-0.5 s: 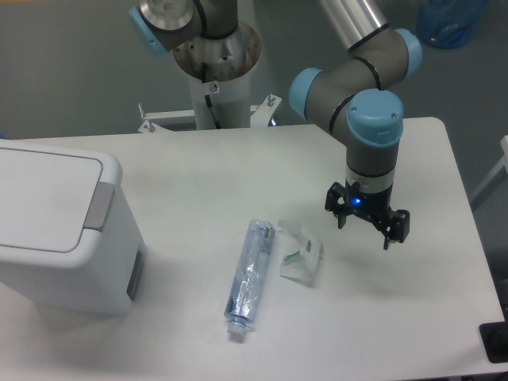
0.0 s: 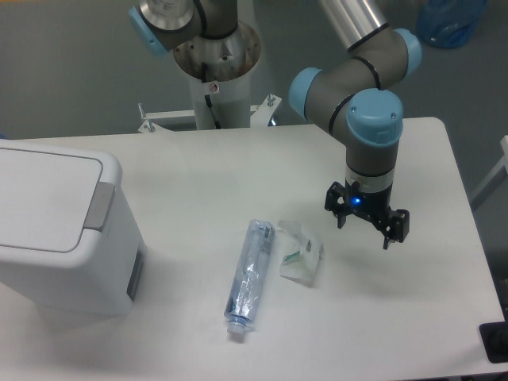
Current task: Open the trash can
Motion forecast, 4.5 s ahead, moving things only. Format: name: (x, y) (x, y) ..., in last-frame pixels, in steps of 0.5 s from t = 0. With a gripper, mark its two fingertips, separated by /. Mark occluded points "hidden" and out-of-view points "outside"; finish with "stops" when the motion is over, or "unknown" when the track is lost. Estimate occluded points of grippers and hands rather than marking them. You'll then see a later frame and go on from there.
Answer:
gripper: (386, 244)/(344, 225) (383, 239)/(337, 225) (343, 254)/(289, 243) (276, 254)/(215, 239) (172, 232)/(109, 210) (164, 232)/(107, 209) (161, 234)/(106, 212) (162, 236)/(107, 213) (231, 235)/(170, 217) (347, 225)/(293, 214)

